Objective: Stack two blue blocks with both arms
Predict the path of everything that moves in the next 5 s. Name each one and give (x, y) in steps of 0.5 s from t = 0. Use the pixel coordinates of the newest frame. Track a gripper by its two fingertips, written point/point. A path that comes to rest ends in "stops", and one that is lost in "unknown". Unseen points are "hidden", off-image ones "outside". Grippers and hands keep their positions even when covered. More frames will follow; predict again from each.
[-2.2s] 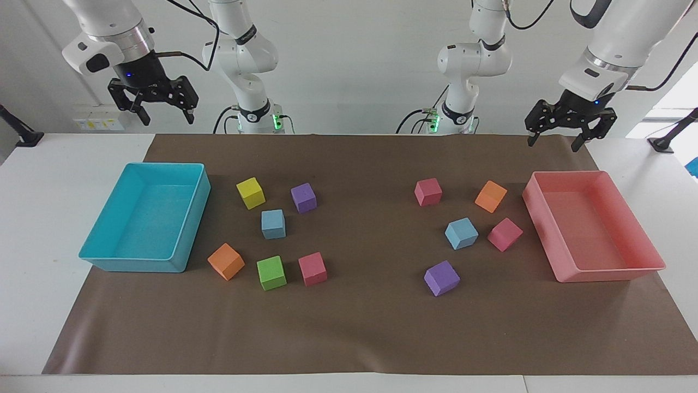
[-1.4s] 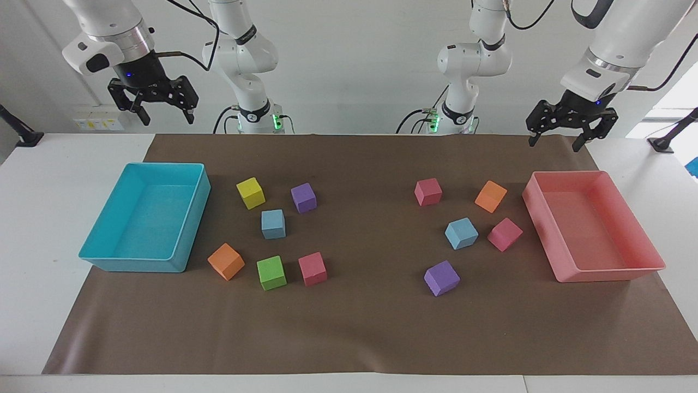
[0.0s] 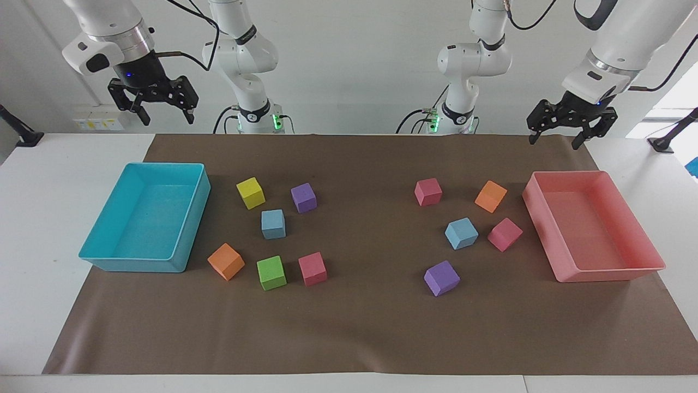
robot's right gripper: (148, 122)/(189, 121) (148, 122)/(189, 121) (148, 122)/(189, 121) (148, 122)/(189, 121) (148, 122)/(189, 121) (148, 122)/(189, 121) (148, 122)/(189, 121) (148, 122)/(189, 121) (148, 122)/(189, 121) (152, 122)/(193, 120) (180, 160)/(220, 157)

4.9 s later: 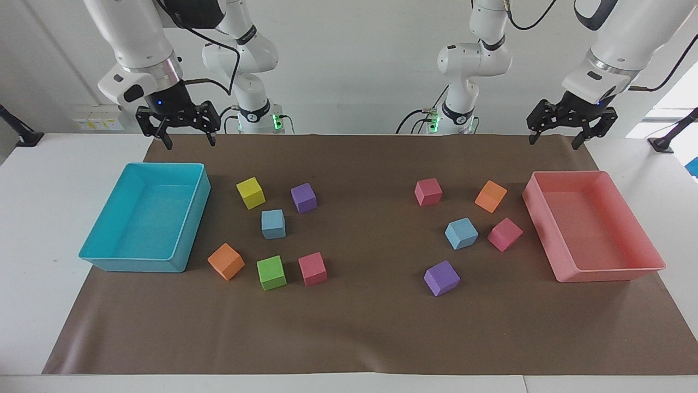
blue block: (274, 224) (274, 224) (274, 224) (274, 224) (274, 224) (272, 225) (270, 226) (271, 214) (316, 216) (362, 226) (364, 228)
robot's right gripper: (173, 150)/(213, 147) (216, 202)/(251, 198) (248, 222)/(279, 219) (257, 226)/(287, 222) (258, 226)/(286, 222) (264, 227)/(282, 224) (263, 226)/(281, 224) (262, 214)/(281, 211) (308, 215)/(327, 213) (353, 227)/(371, 226) (355, 230)/(372, 229)

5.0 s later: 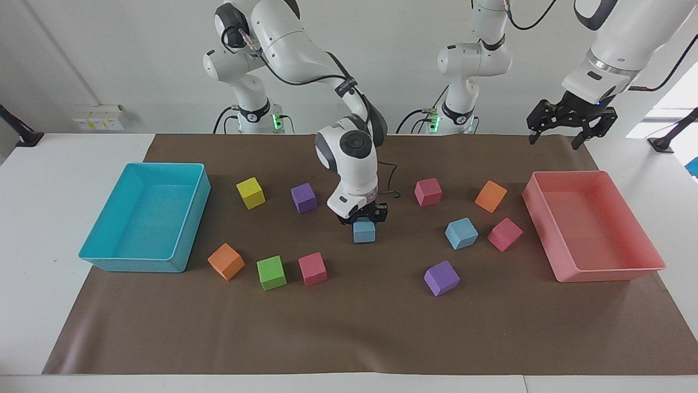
robot's left gripper: (535, 142)/(575, 146) (534, 141)/(574, 145) (535, 140)/(575, 144) (534, 148)/(575, 152) (523, 174)/(562, 178) (511, 195)/(548, 198) (493, 215)/(528, 217) (469, 232)/(500, 230) (455, 241)/(483, 238) (454, 239)/(482, 236) (453, 238)/(479, 235)
robot's right gripper: (355, 230)/(372, 229) (351, 229)/(368, 228) (350, 227)/(367, 227) (351, 224)/(367, 224) (349, 224)/(367, 223) (343, 224)/(371, 222) (330, 221)/(361, 220) (309, 211)/(341, 207) (291, 218)/(318, 206) (307, 226)/(314, 222) (323, 227)/(323, 227)

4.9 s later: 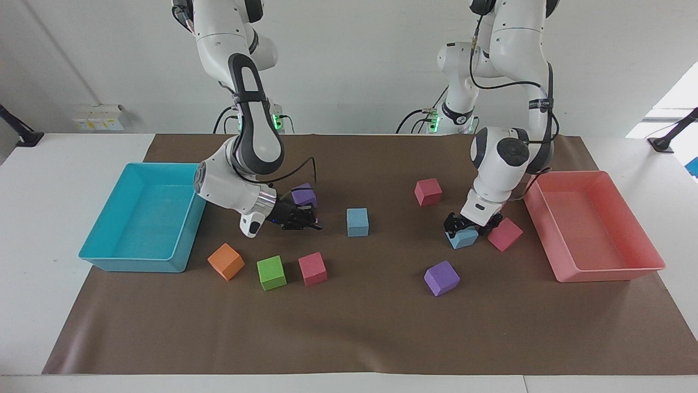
blue block: (461, 234) (465, 231) (459, 231) (425, 218) (402, 212) (386, 210) (376, 209) (361, 209) stops
robot's left gripper: (453, 238)/(480, 235) (456, 239)/(473, 236) (450, 238)/(468, 235) (415, 223)/(434, 223) (391, 215)/(410, 215) (373, 212)/(394, 213) (363, 211)/(383, 212) (349, 213)/(369, 213) stops

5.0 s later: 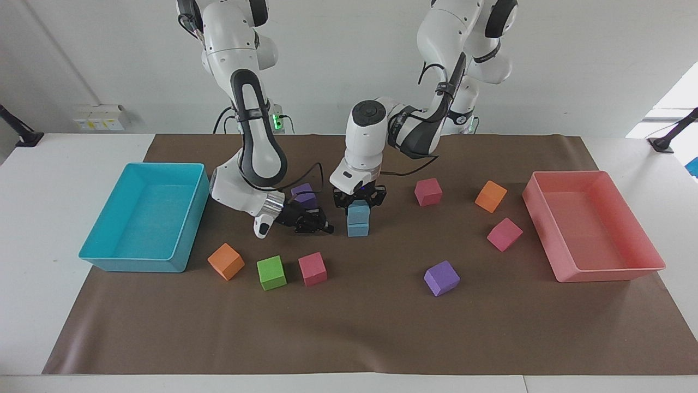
robot's left gripper: (347, 215)/(366, 213) (347, 216)/(366, 215) (347, 216)/(368, 215) (345, 216)/(369, 215) (345, 216)/(370, 215) (346, 214)/(377, 213) (395, 202)/(429, 202) (466, 174)/(504, 177) (528, 141)/(568, 147) (531, 131)/(572, 136) (531, 129)/(571, 134)
robot's right gripper: (332, 231)/(332, 231) (332, 231)/(332, 231) (332, 231)/(332, 231) (332, 231)/(332, 231) (332, 232)/(332, 232) (329, 233)/(329, 232) (317, 232)/(317, 232) (284, 232)/(296, 226) (234, 231)/(263, 222) (196, 218)/(229, 214) (174, 181)/(210, 182)

